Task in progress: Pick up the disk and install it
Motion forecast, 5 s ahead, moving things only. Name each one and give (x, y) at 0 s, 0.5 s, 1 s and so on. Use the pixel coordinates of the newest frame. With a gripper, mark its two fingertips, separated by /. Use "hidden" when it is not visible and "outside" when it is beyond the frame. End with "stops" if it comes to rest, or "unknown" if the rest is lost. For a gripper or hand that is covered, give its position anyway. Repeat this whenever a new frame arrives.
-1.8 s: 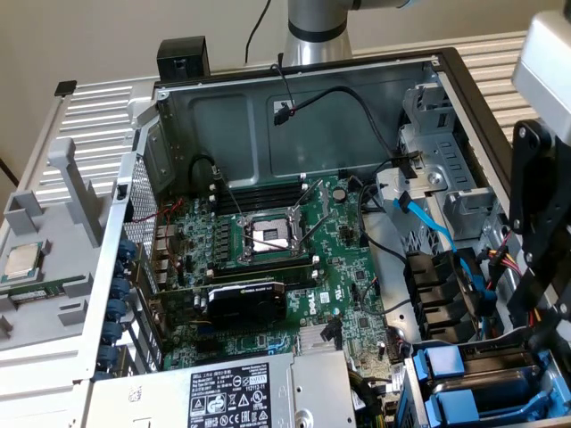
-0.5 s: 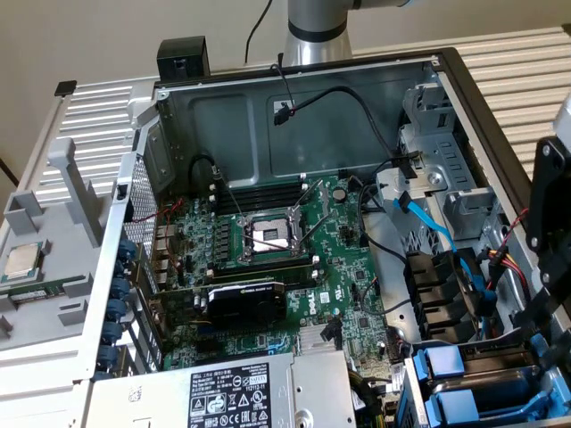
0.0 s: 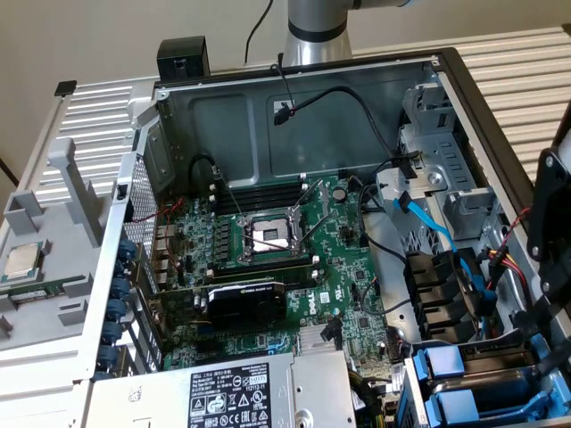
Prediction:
black two-finger gripper: (517, 336)/(537, 371) (511, 338)/(532, 370) (505, 335)/(526, 369) (500, 328)/(519, 369) (499, 327)/(518, 366) (497, 325)/(518, 364) stops

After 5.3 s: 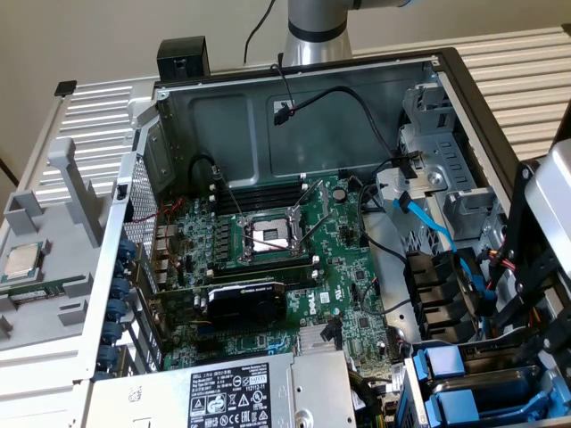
black cable connector: (509, 340) (507, 341) (507, 342) (507, 342) (505, 340) (504, 338) (502, 336) (500, 334) (499, 330) (497, 325) (497, 323)
black two-finger gripper: (495, 324)/(516, 359) (499, 332)/(510, 351) (501, 335)/(507, 348) (501, 335)/(507, 348) (499, 334)/(506, 346) (498, 332)/(506, 344) (497, 331)/(505, 342) (495, 328)/(504, 339) (494, 325)/(502, 335) (492, 319)/(501, 330) (492, 318)/(501, 328)

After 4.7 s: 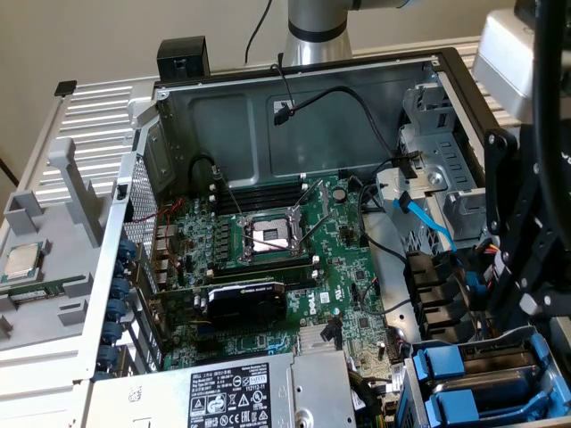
black cable connector: (497, 324) (497, 323) (497, 321) (496, 319) (495, 317) (492, 315) (489, 313) (486, 311) stops
black two-finger gripper: (492, 318)/(501, 329) (492, 317)/(501, 328) (492, 316)/(501, 326) (492, 314)/(500, 325) (491, 312)/(499, 323) (488, 309)/(496, 320) (485, 307)/(493, 318) (482, 305)/(490, 316) stops

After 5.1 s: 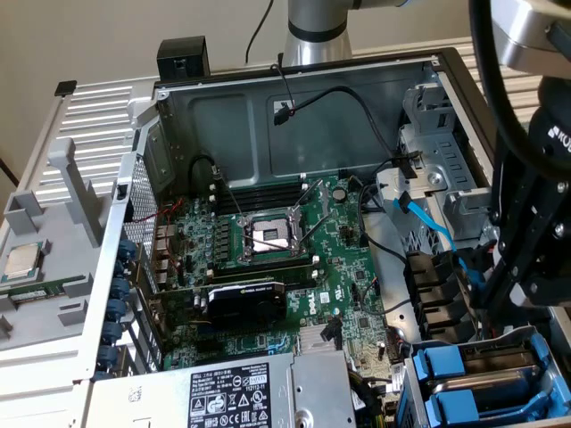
black cable connector: (483, 309) (483, 305) (486, 302) (486, 302) (487, 303) (487, 306) (489, 312) (491, 319) (490, 324) (490, 329) (490, 331)
black two-finger gripper: (479, 303)/(486, 314) (479, 299)/(487, 310) (483, 297)/(490, 308) (483, 297)/(490, 308) (483, 298)/(490, 309) (484, 300)/(491, 311) (486, 307)/(493, 317) (487, 313)/(494, 324) (487, 319)/(494, 329) (486, 323)/(493, 334) (486, 326)/(493, 336)

